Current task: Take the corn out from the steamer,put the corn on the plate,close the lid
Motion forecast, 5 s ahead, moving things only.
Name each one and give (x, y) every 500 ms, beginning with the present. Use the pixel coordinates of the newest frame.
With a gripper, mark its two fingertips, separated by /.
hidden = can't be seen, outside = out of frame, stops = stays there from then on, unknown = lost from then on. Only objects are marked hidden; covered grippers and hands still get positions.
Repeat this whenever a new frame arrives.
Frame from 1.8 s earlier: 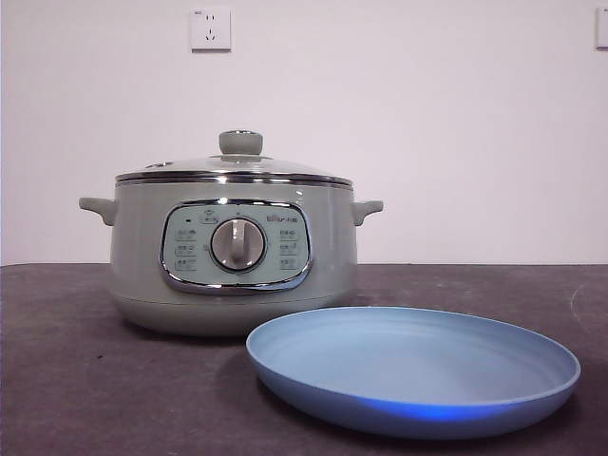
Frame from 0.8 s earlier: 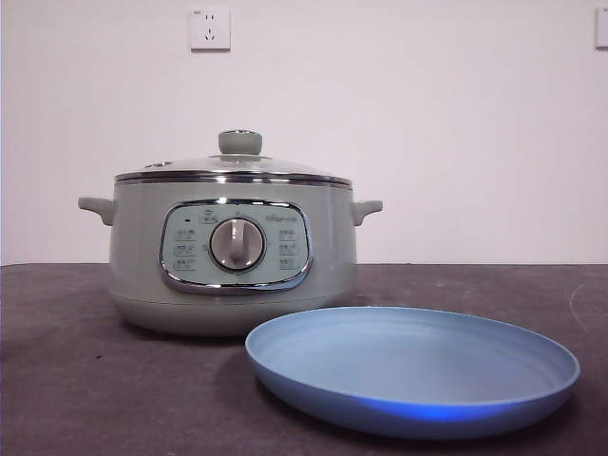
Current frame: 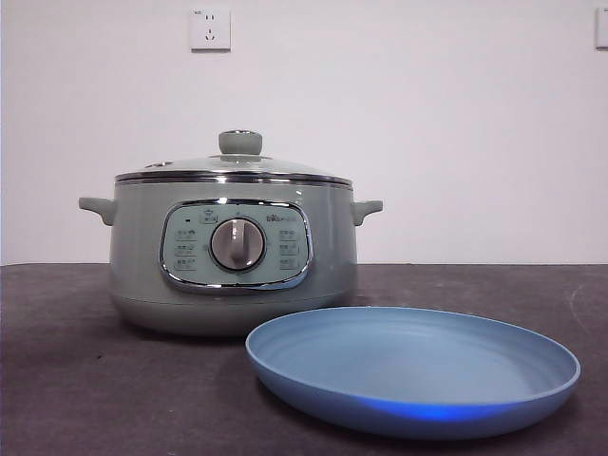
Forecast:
left gripper: outside outside outside outside outside (139, 24)/(188, 0) (186, 85)/(241, 55) (209, 131)/(270, 112) (220, 152)/(276, 146) (224, 151)/(268, 148) (229, 139)/(272, 139)

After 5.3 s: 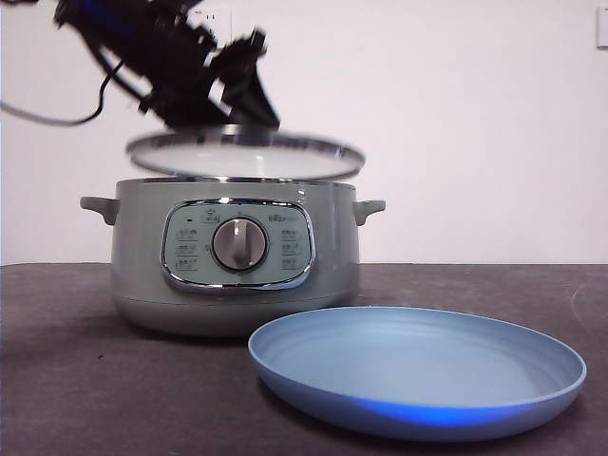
glass steamer lid with knob: (246, 149) (235, 60) (187, 1) hidden hidden hidden hidden hidden hidden hidden hidden
left gripper: (233, 123)/(278, 124) (219, 21)/(267, 23) outside outside outside outside outside outside outside outside outside
right gripper: outside outside outside outside (443, 0)/(508, 32) (291, 6)/(366, 84) (208, 89)/(289, 135) (190, 188)/(274, 207) (200, 241)/(275, 249) (215, 259)/(258, 264) (280, 37)/(318, 46)

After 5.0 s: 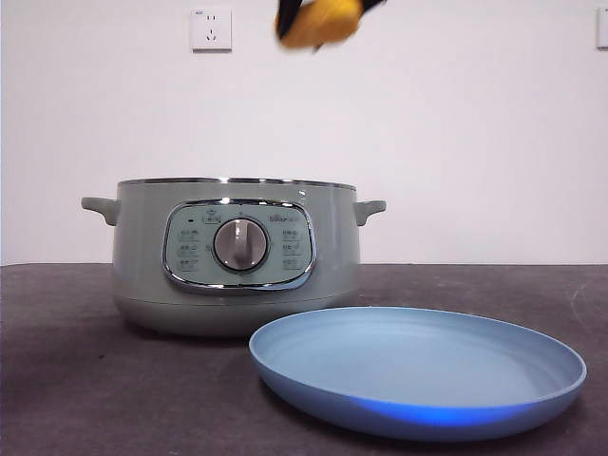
glass steamer lid with knob: hidden hidden hidden hidden hidden hidden hidden (219, 73) (217, 124) (225, 155) (227, 151)
yellow corn cob: (319, 21) hidden (476, 205) (426, 334) (421, 345) stops
left gripper: outside outside outside outside outside outside outside (208, 39)/(257, 39) (207, 93)/(251, 92) (216, 131)/(258, 129) (217, 128)/(259, 126)
right gripper: (280, 37)/(318, 46) outside (403, 217)/(464, 191) (365, 342)/(424, 318) (344, 344)/(429, 334) (409, 118)/(514, 159) outside outside outside outside outside

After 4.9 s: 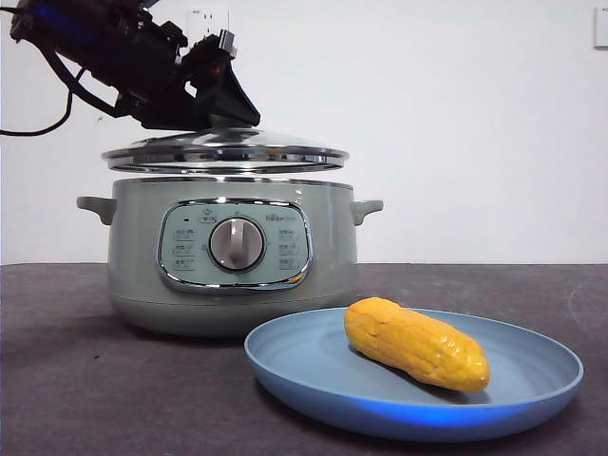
glass steamer lid with knob: (226, 148) (228, 161) (228, 161) (227, 161) (230, 161) (233, 161) (238, 166) stops
left gripper: (216, 124)/(258, 122) (220, 143)/(262, 142) (220, 143)/(262, 142) (219, 143)/(260, 142) (221, 142)/(263, 141) (224, 142)/(266, 140) (229, 151)/(271, 148) (230, 151)/(272, 149) (222, 150)/(276, 145) (200, 86)/(247, 67) (134, 34)/(172, 13)

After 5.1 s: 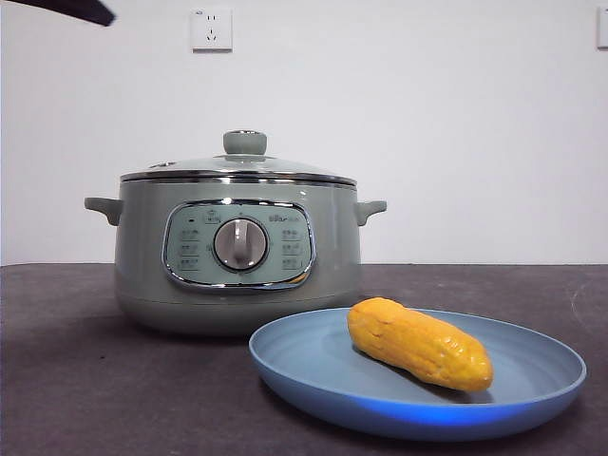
left gripper: (112, 20)/(147, 0) (92, 14)/(119, 0) (94, 13)/(121, 0) (90, 23)/(120, 0) outside outside outside outside outside outside outside

